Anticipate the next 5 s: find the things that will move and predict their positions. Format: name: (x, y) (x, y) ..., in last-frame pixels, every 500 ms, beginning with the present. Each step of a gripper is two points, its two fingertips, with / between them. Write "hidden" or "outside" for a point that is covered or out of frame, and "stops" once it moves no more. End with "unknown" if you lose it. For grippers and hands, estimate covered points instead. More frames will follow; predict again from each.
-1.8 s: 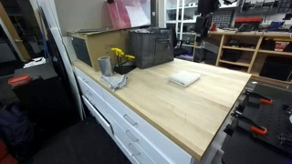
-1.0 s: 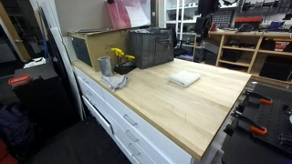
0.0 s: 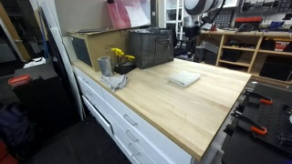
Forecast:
white cloth: (185, 78) (185, 78) (185, 78) (185, 78) (185, 79) (185, 79) (182, 80) (175, 82) (168, 85) (175, 82) (182, 80)
gripper: (193, 54)/(190, 58) (187, 63)/(185, 67) (185, 70)/(183, 71) (181, 73)/(181, 73) (185, 78)/(185, 78) (185, 78)/(185, 78) (184, 79)/(183, 79) (173, 83)/(173, 83) (168, 84)/(168, 84) (174, 83)/(174, 83) (183, 79)/(183, 79)

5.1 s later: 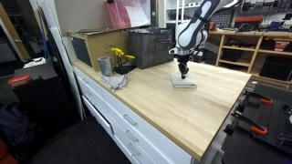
gripper: (183, 78)/(183, 78) (174, 82)/(174, 82) (175, 75)/(175, 75) (182, 73)/(182, 75) (182, 74)/(181, 78) (187, 77)/(185, 82) (185, 81)/(183, 85) (181, 81)/(183, 86) (178, 80)/(183, 85) (178, 71)/(182, 77) (180, 73)/(184, 81)

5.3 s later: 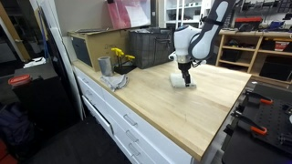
white cloth: (182, 80) (182, 80) (182, 80) (178, 82) (176, 83) (180, 83) stops
gripper: (184, 78)/(187, 86) (186, 83)/(188, 90) (186, 83)/(186, 85) (178, 85)/(178, 86) (183, 85)/(184, 86) (187, 80)/(191, 83) (190, 71)/(195, 76) (188, 67)/(188, 73) (179, 73)/(177, 80) (177, 78)/(173, 86) (175, 77)/(170, 86)

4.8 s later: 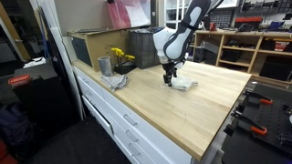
gripper: (175, 78)/(170, 86) (177, 77)/(173, 87) (179, 79)/(176, 87) (180, 81)/(179, 82) (177, 72)/(176, 74) (183, 67)/(182, 68) (181, 69)/(180, 71) (178, 71)/(178, 71) (177, 73)/(175, 77) (175, 78)/(170, 86) (176, 81)/(174, 86)

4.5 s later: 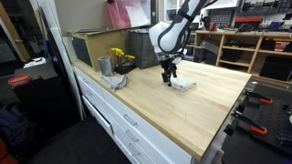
white cloth: (180, 82) (180, 83) (180, 83) (180, 82) (183, 78) (184, 79) stops
gripper: (175, 78)/(170, 86) (176, 81)/(174, 86) (174, 82)/(174, 83) (178, 73)/(178, 73) (192, 60)/(192, 61) (196, 52)/(193, 57) (193, 54)/(185, 61) (190, 60)/(178, 65) (186, 66)/(175, 69) (186, 70)/(178, 72) (185, 72)/(183, 72)

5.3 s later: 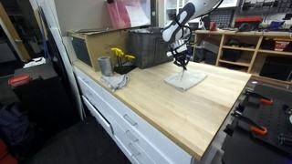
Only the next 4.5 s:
white cloth: (185, 80) (186, 79) (186, 78) (189, 79) (191, 80) (191, 79) (197, 80) (201, 82) stops
gripper: (186, 71)/(185, 71) (186, 66)/(186, 66) (196, 67)/(196, 67) (209, 69)/(209, 69) (213, 68)/(212, 68) (216, 68)/(216, 69) (228, 70)/(227, 70) (233, 70)/(231, 71) (225, 64)/(215, 68) (197, 62)/(186, 67)

